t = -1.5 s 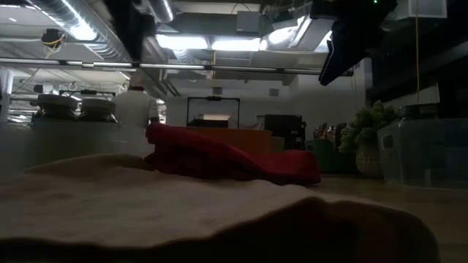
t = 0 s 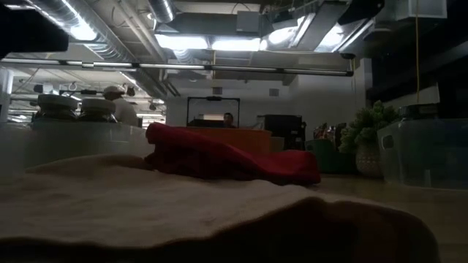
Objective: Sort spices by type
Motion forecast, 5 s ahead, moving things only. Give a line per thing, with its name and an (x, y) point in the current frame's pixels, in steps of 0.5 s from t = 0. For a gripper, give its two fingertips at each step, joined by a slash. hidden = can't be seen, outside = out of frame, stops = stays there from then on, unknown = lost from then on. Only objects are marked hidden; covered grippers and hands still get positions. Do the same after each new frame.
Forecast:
small jar of reddish-brown spice: hidden hidden hidden hidden hidden (198, 56) (230, 86) hidden hidden hidden hidden
robot's left gripper: outside outside outside outside (88, 57)/(58, 24) (208, 59)/(205, 43) (231, 94)/(234, 88) (219, 130)/(222, 128) (217, 155)/(218, 155) (217, 155)/(219, 156) (226, 141)/(229, 140)
robot's right gripper: (351, 7)/(340, 24) (355, 11)/(342, 26) (389, 49)/(374, 64) (403, 26)/(384, 49) (389, 66)/(371, 84) (391, 69)/(372, 86) (388, 57)/(368, 75) stops

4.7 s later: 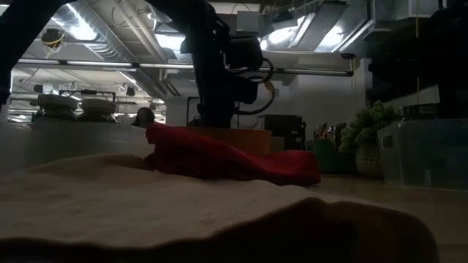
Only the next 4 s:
robot's left gripper: (221, 151)/(224, 152) (221, 136)/(224, 135) (203, 50)/(203, 40) (154, 52)/(146, 35) (125, 63)/(114, 47) (124, 77)/(114, 64) (125, 77)/(114, 69) stops

